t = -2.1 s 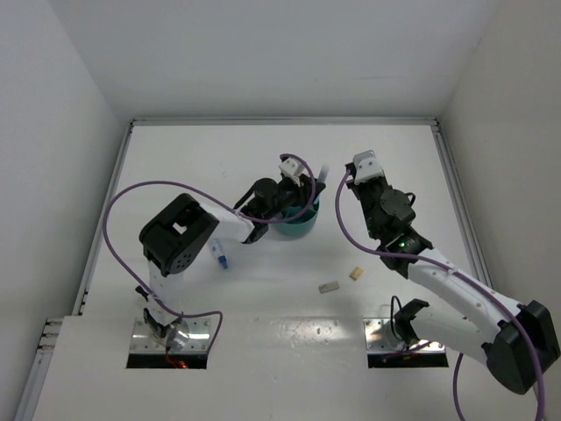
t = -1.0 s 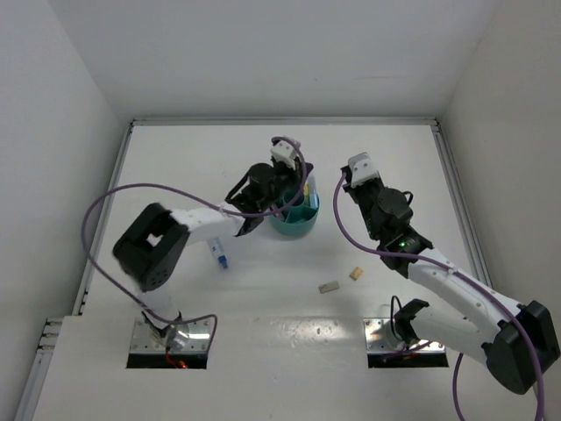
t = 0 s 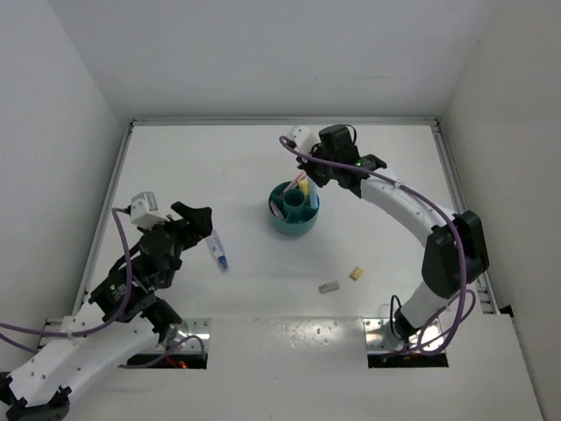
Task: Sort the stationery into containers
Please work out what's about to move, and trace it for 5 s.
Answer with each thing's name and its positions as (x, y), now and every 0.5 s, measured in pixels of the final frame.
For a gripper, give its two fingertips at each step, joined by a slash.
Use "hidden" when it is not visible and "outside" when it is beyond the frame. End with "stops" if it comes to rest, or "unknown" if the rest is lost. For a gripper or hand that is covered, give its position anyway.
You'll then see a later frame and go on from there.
clear bottle with blue cap: (217, 250) (217, 250) (217, 250) (217, 250) (217, 250) (217, 250) (217, 250) (224, 237) (253, 192) (288, 190) (302, 186)
robot's left gripper: (187, 219)/(210, 208) (188, 223)/(212, 212) (188, 223)/(212, 212) (202, 222)/(202, 222) (200, 252)/(222, 233) (213, 256)/(232, 242) (210, 258)/(226, 247) (213, 254)/(222, 249) (252, 194)/(258, 187) (300, 186)/(303, 178) (310, 200)/(311, 190)
robot's right gripper: (308, 173)/(308, 173) (313, 205)/(313, 204) (312, 204)/(312, 203) (316, 178)/(339, 153) (331, 178)/(332, 177) (334, 177)/(335, 176) stops

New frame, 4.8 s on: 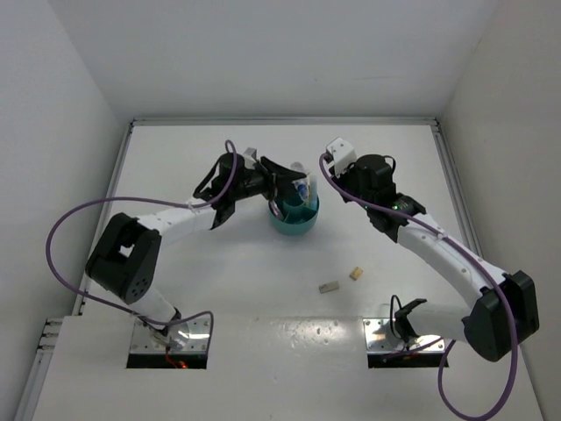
clear bottle with blue cap: (301, 182) (305, 191) (302, 198) (302, 204) (302, 207) (302, 208) (301, 207) (300, 204) (296, 200) stops
robot's left gripper: (304, 185)/(305, 175) (309, 193)/(309, 183) (303, 199)/(302, 190) (307, 206)/(307, 197) (307, 212)/(307, 203) (307, 211)/(307, 202) (304, 209)/(304, 200) (304, 209)/(304, 197) (306, 206)/(306, 192) (306, 187)/(304, 173) (284, 194)/(296, 191)
robot's right gripper: (337, 177)/(338, 176) (337, 177)/(338, 176) (336, 177)/(338, 176) (336, 177)/(338, 176) (337, 177)/(338, 176) (337, 178)/(338, 177) (337, 179)/(338, 178) (337, 179)/(338, 178) (337, 179)/(338, 178) (337, 179)/(338, 178) (331, 215)/(344, 189)

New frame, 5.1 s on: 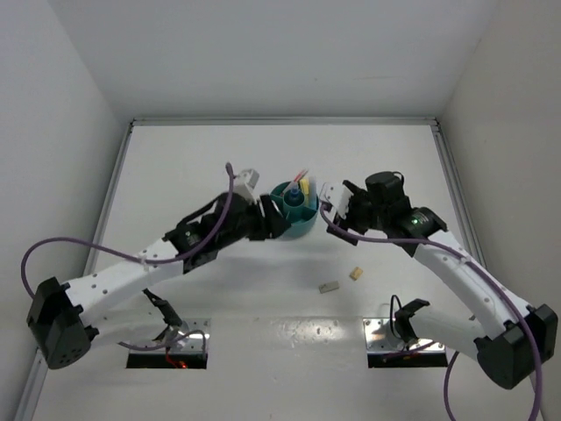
grey eraser: (329, 287) hidden hidden hidden hidden hidden hidden hidden (298, 223) stops
robot's left gripper: (274, 222)/(289, 222) (230, 230)/(242, 229) (225, 236)/(238, 236) (223, 239)/(235, 238) (222, 238)/(235, 237) (223, 239)/(235, 238) (223, 239)/(235, 238) (228, 239)/(235, 239) (244, 237)/(250, 237) stops
robot's right gripper: (334, 230)/(343, 203) (341, 293)/(337, 278) (332, 293)/(328, 278) (328, 286)/(327, 283) (304, 233)/(304, 230) (304, 210)/(304, 207) (302, 215)/(303, 210) (302, 214)/(303, 207) (340, 231)/(339, 226) (365, 285)/(360, 280) (365, 288)/(349, 268)

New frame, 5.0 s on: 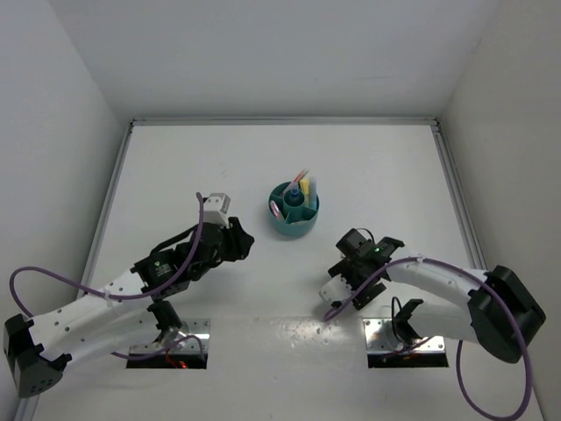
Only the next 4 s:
robot's left gripper: (241, 237)/(253, 238) (241, 237)/(253, 238) (240, 238)/(252, 239) (240, 238)/(251, 239) (240, 240)/(251, 241) (240, 240)/(251, 241) (239, 240)/(251, 241) (241, 239)/(247, 239) (246, 189)/(277, 195)
robot's right gripper: (366, 290)/(350, 270) (350, 268)/(345, 259) (346, 255)/(339, 242) (341, 247)/(338, 244) (312, 211)/(312, 205) (304, 209)/(304, 204) (304, 215)/(305, 210) (303, 206)/(303, 204) (353, 173)/(386, 159)

